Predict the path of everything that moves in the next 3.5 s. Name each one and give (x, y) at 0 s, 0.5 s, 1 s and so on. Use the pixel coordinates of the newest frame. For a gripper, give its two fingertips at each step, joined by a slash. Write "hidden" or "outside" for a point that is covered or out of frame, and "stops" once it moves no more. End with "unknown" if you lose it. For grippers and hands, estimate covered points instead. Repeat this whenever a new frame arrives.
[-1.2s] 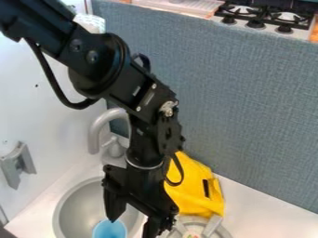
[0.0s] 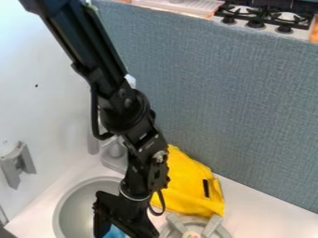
blue cup: (110, 234) (110, 234) (110, 234) (134, 235) hidden hidden hidden hidden
black robot gripper: (98, 236)/(134, 236) (102, 236)/(126, 236) (110, 236)/(123, 236) (141, 236)/(149, 236) outside outside outside outside

